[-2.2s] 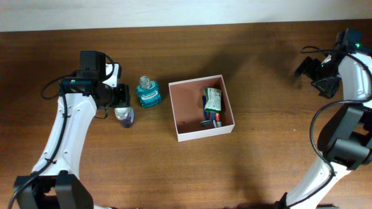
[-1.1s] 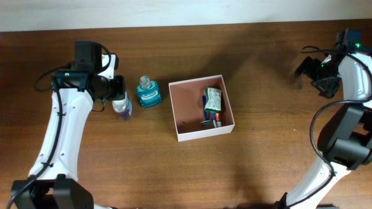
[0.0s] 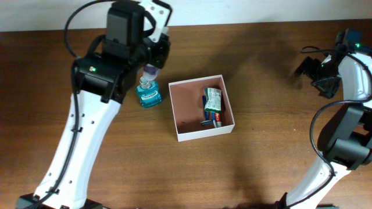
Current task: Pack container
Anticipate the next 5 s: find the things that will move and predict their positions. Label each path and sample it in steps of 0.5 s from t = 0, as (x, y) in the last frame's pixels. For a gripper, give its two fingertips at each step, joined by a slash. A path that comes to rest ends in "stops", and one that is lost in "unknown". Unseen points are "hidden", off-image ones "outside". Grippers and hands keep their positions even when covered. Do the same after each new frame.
clear purple soap pump bottle: (152, 65) (169, 69) (185, 72) (195, 75) (197, 77) (196, 78) (193, 79) (190, 83) (189, 87) (190, 90) (185, 88)
robot's left gripper: (158, 33)/(168, 37) (186, 44)/(193, 49) (196, 53)/(203, 58) (203, 59)/(209, 65) (203, 63)/(207, 69) (203, 64)/(207, 70) (203, 60)/(208, 66) (199, 64)/(203, 71) (201, 71)/(204, 77) (203, 75)/(204, 79) (192, 68)/(196, 77)

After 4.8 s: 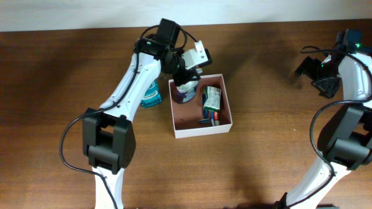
teal mouthwash bottle: (148, 93) (148, 93) (148, 93) (148, 93) (148, 93) (148, 93) (148, 93) (148, 93) (149, 94) (152, 92) (154, 89)
robot's left gripper: (198, 73)/(199, 77) (192, 64)/(198, 81) (194, 32)/(205, 54) (137, 38)/(160, 56) (127, 58)/(151, 71) (143, 74)/(157, 89) (144, 77)/(154, 88) (146, 81)/(153, 89) (147, 82)/(152, 87) (154, 82)/(159, 88) (149, 76)/(156, 80)

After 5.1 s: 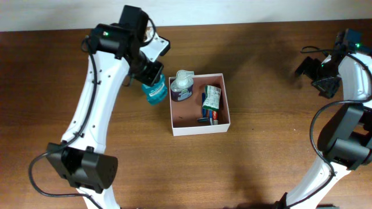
teal mouthwash bottle: (154, 88) (176, 93) (179, 94) (179, 97) (178, 103) (177, 105) stops
robot's left gripper: (152, 76)/(159, 80) (172, 79)/(181, 81) (175, 79)/(184, 79) (176, 83)/(185, 82) (176, 88)/(185, 87) (176, 91)/(185, 90) (168, 92)/(188, 92) (167, 94)/(185, 95) (154, 68)/(180, 70) (100, 59)/(131, 51) (98, 59)/(128, 51)

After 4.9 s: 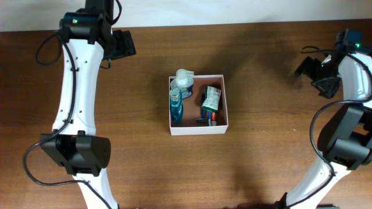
robot's right gripper: (296, 76)/(317, 92) (296, 76)/(317, 92) (298, 70)/(319, 86) outside outside (314, 15)/(365, 18) (295, 77)/(336, 81) (276, 110)/(311, 111) (273, 116)/(307, 115) (268, 119)/(302, 117) (259, 125)/(290, 122)

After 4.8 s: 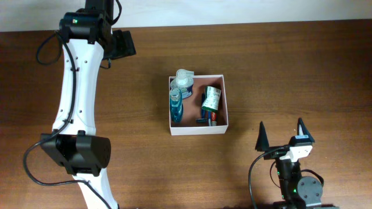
robot's left gripper: (98, 59)/(128, 51) (98, 59)/(128, 51) (98, 59)/(128, 51) (98, 59)/(128, 51) (98, 59)/(128, 51) (98, 59)/(128, 52) (77, 52)/(113, 43) (24, 82)/(73, 66) (0, 174)/(52, 157) (35, 158)/(74, 143) (65, 128)/(97, 117)
robot's right gripper: (262, 123)/(294, 120) (258, 128)/(288, 125) stops

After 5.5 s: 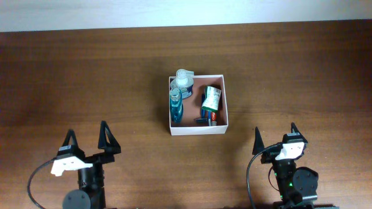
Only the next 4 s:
robot's left gripper: (73, 130)/(103, 122) (80, 130)/(110, 124) (86, 132)/(115, 127) (87, 134)/(118, 130) stops

